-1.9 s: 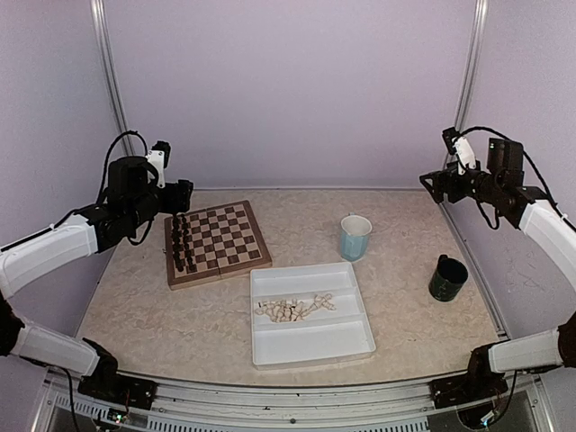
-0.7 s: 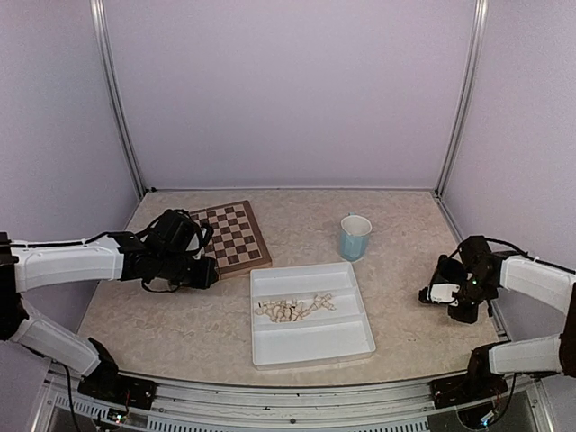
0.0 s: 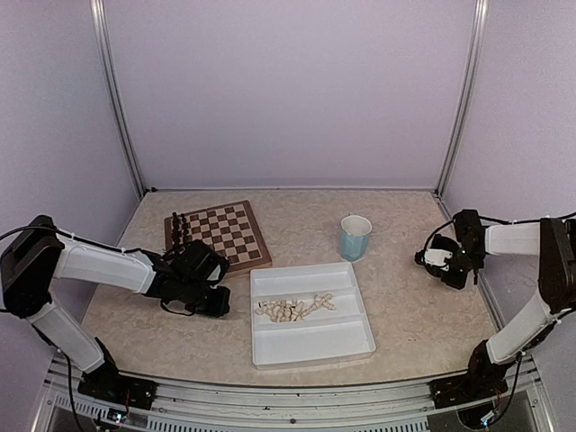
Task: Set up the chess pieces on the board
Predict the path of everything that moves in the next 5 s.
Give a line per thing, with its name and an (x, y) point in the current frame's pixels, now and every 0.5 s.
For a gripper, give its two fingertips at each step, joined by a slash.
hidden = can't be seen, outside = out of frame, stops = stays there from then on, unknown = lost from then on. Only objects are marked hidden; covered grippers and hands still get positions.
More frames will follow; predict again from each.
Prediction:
wooden chessboard: (216, 243) (216, 243) (216, 243) (216, 243) (216, 243) (216, 243) (216, 243) (218, 247) (222, 252) (237, 277) (257, 309)
white plastic tray: (310, 315) (336, 315) (379, 315) (399, 315) (412, 316) stops
white chess piece: (302, 312) (327, 312) (369, 311) (388, 311) (401, 311) stops
white chess pawn: (290, 304) (314, 304) (356, 303) (375, 304) (388, 305) stops
tall white chess piece: (324, 303) (348, 304) (389, 304) (408, 303) (421, 302) stops
robot's left gripper: (227, 309)/(228, 310) (272, 314)/(273, 314) (323, 317)/(324, 317) (354, 321)/(355, 321) (321, 295)/(335, 302) (226, 171)/(251, 169) (203, 202)/(226, 197) (199, 202)/(220, 196) (204, 211)/(222, 207) (225, 233)/(242, 233) (244, 266)/(262, 270)
robot's right gripper: (444, 278)/(444, 277) (436, 267)/(440, 250) (431, 263)/(436, 246) (424, 259)/(430, 242) (416, 254)/(421, 239) (397, 256)/(401, 241) (391, 263)/(395, 248) (383, 273)/(387, 258) (380, 279)/(383, 263) stops

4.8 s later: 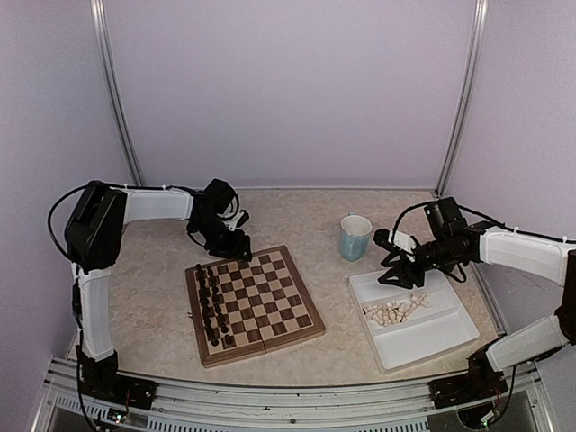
wooden chessboard: (254, 305) (263, 316) (271, 326) stops
white chess piece: (401, 311) (401, 311) (401, 311) (401, 311) (401, 311) (398, 311) (397, 311) (397, 311) (399, 298) (394, 279) (388, 273)
robot's left gripper: (233, 259)/(251, 261) (265, 272)/(283, 278) (293, 213)/(314, 228) (305, 259)/(323, 280) (309, 257)/(328, 277) (309, 258)/(328, 278) (310, 259)/(329, 279) (310, 260)/(329, 280) (312, 261)/(331, 280) (336, 274)/(353, 290) (373, 283)/(386, 294)
robot's right gripper: (379, 281)/(382, 265) (379, 281)/(382, 265) (399, 271)/(402, 258) (412, 298)/(415, 285) (401, 307)/(404, 297) (397, 305)/(400, 299) (395, 305)/(398, 300) (399, 309)/(402, 304) (405, 293)/(406, 291) (401, 266)/(402, 263) (395, 263)/(395, 260)

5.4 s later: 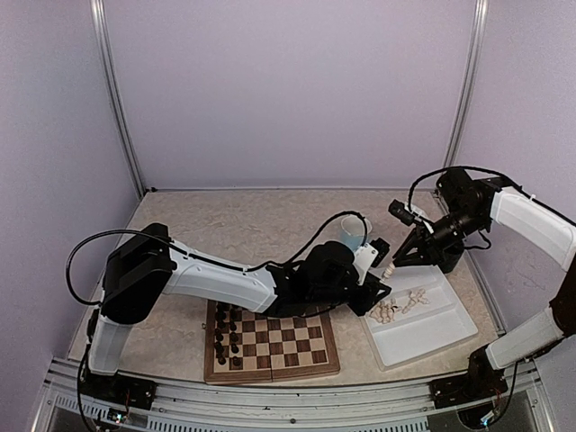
white chess piece: (388, 272) (389, 273) (389, 274) (390, 272) (391, 270) (391, 269) (391, 271) (390, 265) (388, 256) (365, 259) (319, 275)
white chess pawn: (387, 303) (387, 303) (387, 303) (387, 303) (387, 303) hidden (386, 301) (382, 297) (376, 291) (328, 259) (237, 187)
robot's left gripper: (381, 284)/(389, 292) (384, 290)/(386, 292) (376, 285)/(388, 295) (387, 275)/(393, 280) (391, 279)/(397, 285) (386, 286)/(395, 294) (377, 286)/(387, 294) (384, 281)/(392, 288) (389, 283)/(392, 285) (341, 276)/(344, 278) (240, 194)/(243, 195)
robot's right gripper: (395, 263)/(395, 260) (395, 264)/(396, 261) (396, 265)/(397, 262) (396, 265)/(397, 262) (397, 260)/(397, 257) (397, 258)/(397, 255) (397, 262)/(397, 259) (397, 264)/(397, 261) (397, 263)/(397, 260) (372, 255)/(373, 251) (320, 270)/(320, 266)

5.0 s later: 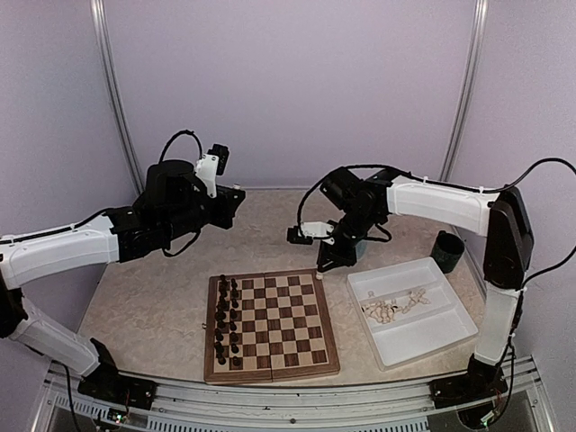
white chess piece: (320, 274) (307, 291) (306, 285) (306, 285) (306, 285) (306, 285) hidden hidden hidden (306, 285) (306, 285)
white chess pawn: (237, 187) (230, 193) (231, 193) (233, 193) (249, 205) (275, 225) hidden hidden hidden (335, 250) (338, 235)
robot's left gripper: (240, 194)/(243, 195) (233, 199)/(236, 200) (234, 199)/(237, 200) (235, 200)/(238, 201) (237, 202)/(240, 203) (294, 261)/(296, 263) (308, 286)/(309, 288) (312, 292)/(313, 293) (311, 293)/(313, 296) (288, 254)/(296, 265) (309, 224)/(322, 237)
robot's right gripper: (320, 270)/(320, 266) (306, 288)/(306, 284) (305, 284)/(305, 280) (305, 286)/(305, 278) (308, 286)/(308, 274) (340, 246)/(337, 230) (328, 278)/(321, 261) (318, 290)/(310, 275) (313, 286)/(311, 281) (338, 257)/(338, 252) (341, 244)/(339, 241)

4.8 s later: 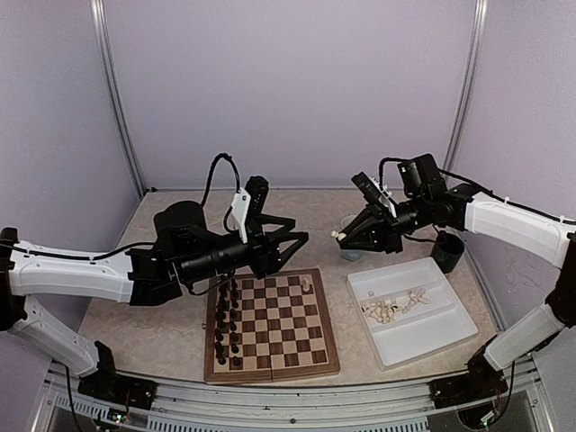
white chess pawn: (337, 235) (339, 236) (344, 236) hidden hidden hidden hidden hidden (294, 277) stops
robot's left gripper: (294, 224)/(307, 236) (324, 226)/(335, 238) (338, 231)/(341, 234) (304, 234)/(308, 236) (296, 269)/(299, 271) (295, 275)/(298, 276) (292, 275)/(295, 278) (292, 275)/(298, 278) (284, 273)/(295, 281) (292, 225)/(306, 235) (320, 242)/(333, 253)
robot's right gripper: (340, 245)/(338, 242) (341, 244)/(339, 241) (343, 246)/(338, 241) (370, 270)/(369, 255) (370, 265)/(371, 249) (370, 265)/(371, 249) (370, 265)/(371, 249) (370, 266)/(370, 250) (370, 267)/(371, 252) (393, 268)/(396, 258) (419, 291)/(420, 279)

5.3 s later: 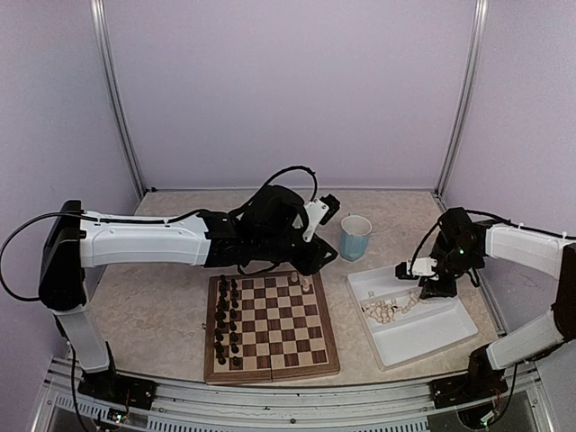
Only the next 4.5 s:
tall white chess piece: (419, 299) (414, 299) (408, 297) (400, 290) (395, 282) (394, 275) stops
robot's left gripper: (322, 245)/(335, 255) (317, 248)/(330, 257) (318, 250)/(331, 259) (335, 261)/(347, 270) (370, 286)/(380, 293) (366, 291)/(377, 300) (366, 279)/(375, 288) (383, 259)/(391, 268) (386, 256)/(396, 262) (376, 268)/(386, 275)
robot's right gripper: (421, 297)/(421, 286) (421, 304)/(418, 292) (418, 299)/(417, 295) (408, 292)/(408, 287) (400, 290)/(400, 285) (399, 287)/(399, 282) (396, 284)/(396, 279) (396, 285)/(396, 280) stops

